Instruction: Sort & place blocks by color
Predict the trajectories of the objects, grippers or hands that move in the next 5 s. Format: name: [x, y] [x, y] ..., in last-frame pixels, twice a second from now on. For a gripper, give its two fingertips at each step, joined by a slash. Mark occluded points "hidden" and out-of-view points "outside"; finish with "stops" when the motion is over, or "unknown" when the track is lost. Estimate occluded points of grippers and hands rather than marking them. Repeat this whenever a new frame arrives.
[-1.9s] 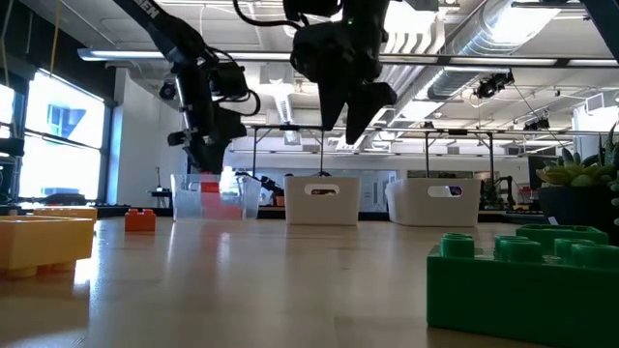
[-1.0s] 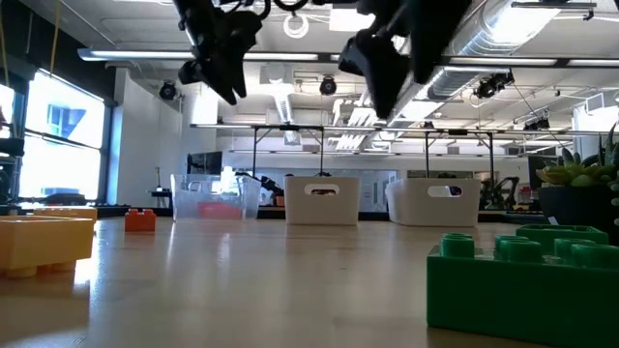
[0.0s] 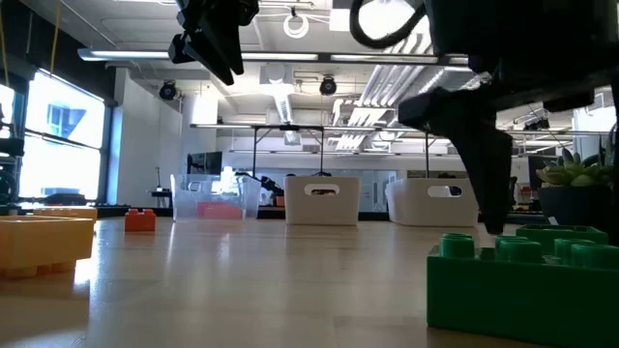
green brick: [562, 241] [529, 242] [453, 228] [413, 181] [393, 141] [407, 156] hidden hidden hidden hidden hidden
robot's left gripper: [232, 83]/[239, 75] [233, 85]/[240, 77] [234, 91]/[242, 86] [233, 102]/[239, 99] [234, 104]/[239, 100] [232, 100]/[242, 92] [203, 119]/[220, 114] [143, 144]/[160, 143] [113, 142]/[117, 141] [104, 142]/[99, 138] [117, 146]/[99, 140]
robot's right gripper: outside/[506, 237] [602, 279]/[532, 268] [511, 257]/[486, 252] [393, 169]/[394, 167] [396, 148]/[402, 147] [422, 176]/[428, 176] [433, 189]/[437, 189] [430, 186]/[435, 186] [427, 169]/[435, 169] [423, 167]/[434, 169] [417, 166]/[430, 168]

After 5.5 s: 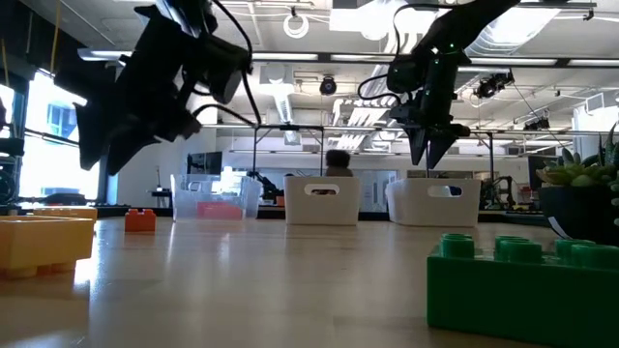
yellow brick: [67, 217] [67, 217] [67, 217] [68, 217] [68, 216] [80, 205] [145, 173] [262, 131] [307, 108] hidden hidden
robot's left gripper: [108, 173]/[84, 169] [99, 193]/[71, 194] [69, 192]/[36, 192] [84, 211]/[53, 215] [80, 222]/[55, 227] [87, 215]/[75, 219] [127, 173]/[122, 174] [267, 137]/[274, 134] [308, 117]/[316, 111] [312, 161]/[321, 157] [303, 170]/[317, 163]
robot's right gripper: [415, 165]/[429, 169] [415, 165]/[428, 169] [414, 164]/[428, 169] [413, 164]/[427, 168] [412, 164]/[427, 168] [412, 163]/[425, 168] [410, 161]/[421, 167] [405, 160]/[413, 166] [387, 155]/[396, 160] [384, 152]/[398, 161] [373, 145]/[388, 156]

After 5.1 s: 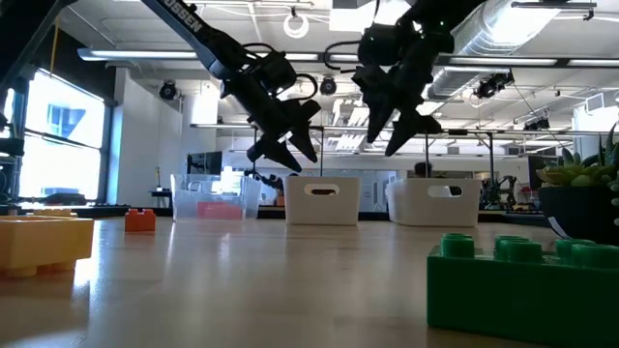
robot's left gripper: [303, 170]/[317, 162] [310, 160]/[321, 149] [294, 137]/[303, 128] [271, 77]/[279, 63] [204, 51]/[212, 38] [187, 29]/[194, 11] [186, 28]/[195, 11] [187, 29]/[196, 13] [187, 30]/[197, 13] [187, 30]/[197, 13] [181, 32]/[190, 17]
robot's right gripper: [370, 143]/[386, 155] [361, 121]/[382, 139] [386, 99]/[410, 122] [423, 74]/[442, 105] outside/[406, 46] outside outside [474, 32]/[453, 101] [552, 137]/[495, 172] [551, 207]/[494, 216] [570, 346]/[515, 307]

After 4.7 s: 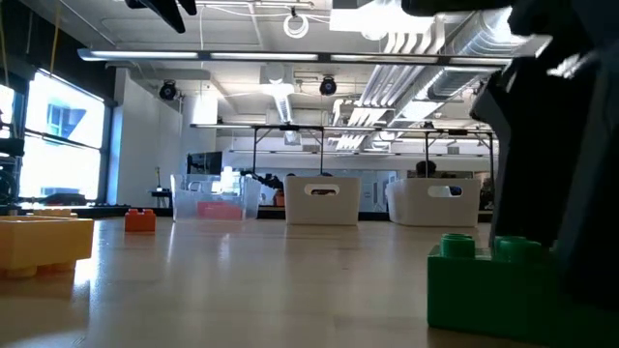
green brick: [530, 293] [525, 281] [470, 215] [385, 118] [388, 107] [414, 128] [422, 162] [422, 172] hidden hidden hidden
small yellow brick: [52, 220] [52, 220] [52, 220] [52, 220] [52, 220] [52, 220] [52, 220] [52, 220] [52, 220] [52, 220] [41, 213]
robot's left gripper: [183, 31]/[192, 16] [181, 32]/[190, 17] [180, 32]/[189, 17] [181, 32]/[188, 17] [181, 32]/[188, 17] [183, 32]/[191, 17] [158, 64]/[179, 53] [106, 118]/[133, 115] [61, 170]/[91, 171] [47, 199]/[78, 199] [35, 218]/[65, 219]
robot's right gripper: [579, 294]/[508, 270] [555, 335]/[526, 312] [445, 205]/[443, 202] [375, 122]/[380, 121] [382, 111]/[388, 110] [415, 132]/[421, 131] [421, 167]/[424, 165] [423, 177]/[426, 175] stops

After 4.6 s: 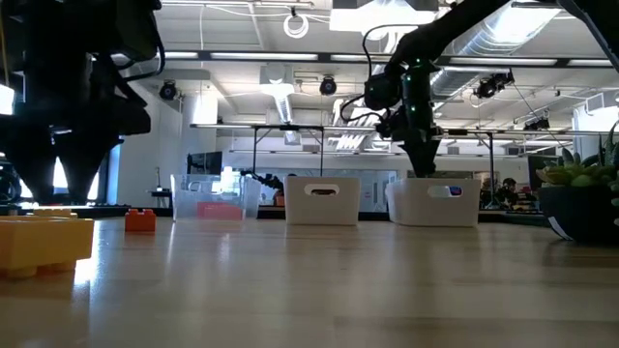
small yellow brick: [52, 220] [39, 212] [52, 216] [61, 218] [67, 217] [117, 195] [228, 133] [276, 132] [299, 159] hidden hidden
robot's left gripper: [46, 205]/[77, 204] [31, 224]/[60, 226] [30, 232]/[51, 235] [65, 224]/[78, 229] [67, 227]/[75, 231] [124, 199]/[127, 201] [245, 138]/[250, 134] [283, 126]/[287, 120] [316, 165]/[321, 161] [307, 176]/[317, 169] [292, 142]/[300, 134]
robot's right gripper: [420, 177]/[426, 175] [419, 178]/[426, 175] [416, 177]/[426, 175] [409, 176]/[422, 175] [404, 175]/[418, 174] [402, 162]/[413, 163] [386, 140]/[394, 142] [363, 128]/[371, 130] [360, 113]/[367, 115] [361, 115]/[368, 117] [377, 114]/[384, 118]

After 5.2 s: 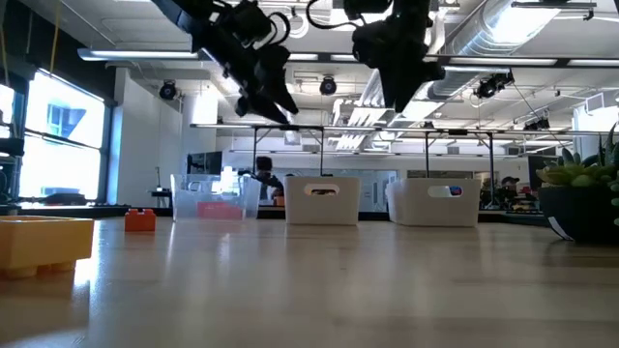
long red brick: hidden hidden hidden hidden hidden hidden hidden hidden hidden [575, 219] [415, 159]
robot's left gripper: [289, 123]/[297, 114] [281, 111]/[289, 101] [285, 109]/[294, 96] [283, 108]/[294, 92] [280, 109]/[290, 96] [281, 108]/[289, 96] [282, 108]/[288, 96] [278, 110]/[284, 99] [278, 110]/[285, 99] [280, 106]/[285, 90] [271, 110]/[275, 91]
robot's right gripper: [390, 108]/[398, 112] [434, 76]/[445, 82] [555, 57]/[561, 62] outside outside outside outside outside outside outside [389, 153]/[413, 156]

